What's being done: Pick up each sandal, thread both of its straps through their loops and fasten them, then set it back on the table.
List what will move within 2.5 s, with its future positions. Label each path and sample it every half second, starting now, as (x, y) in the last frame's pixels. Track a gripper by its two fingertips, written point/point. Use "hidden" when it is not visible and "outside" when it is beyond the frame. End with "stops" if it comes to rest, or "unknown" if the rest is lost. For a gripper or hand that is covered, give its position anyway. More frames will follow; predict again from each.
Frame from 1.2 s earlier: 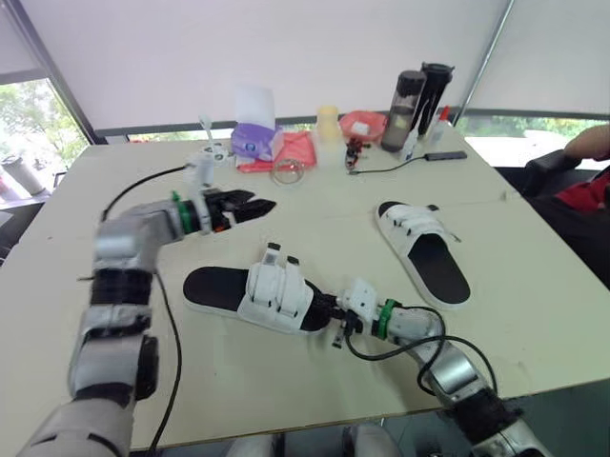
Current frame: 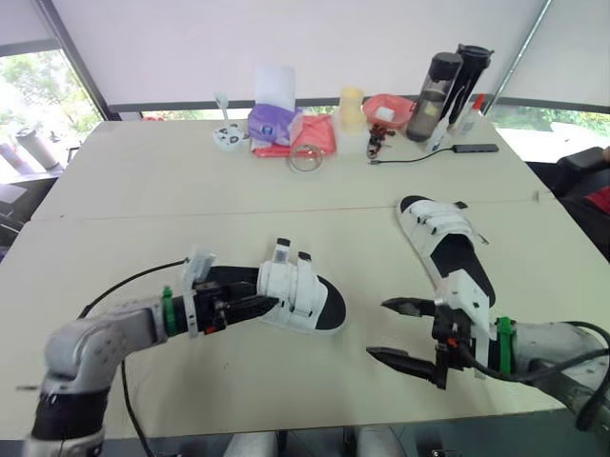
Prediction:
white sandal with black sole: (273, 295) (273, 295) (275, 279) (267, 221) (239, 223) (252, 227)
left gripper: (279, 300)/(261, 290) (296, 290)/(278, 290) (311, 266)/(297, 272) (298, 198)/(291, 211) (247, 185)/(251, 195) (257, 183)/(260, 195)
right gripper: (366, 349)/(380, 304) (363, 360)/(379, 313) (358, 358)/(376, 311) (353, 304)/(379, 268) (363, 263)/(394, 235) (361, 266)/(394, 237)

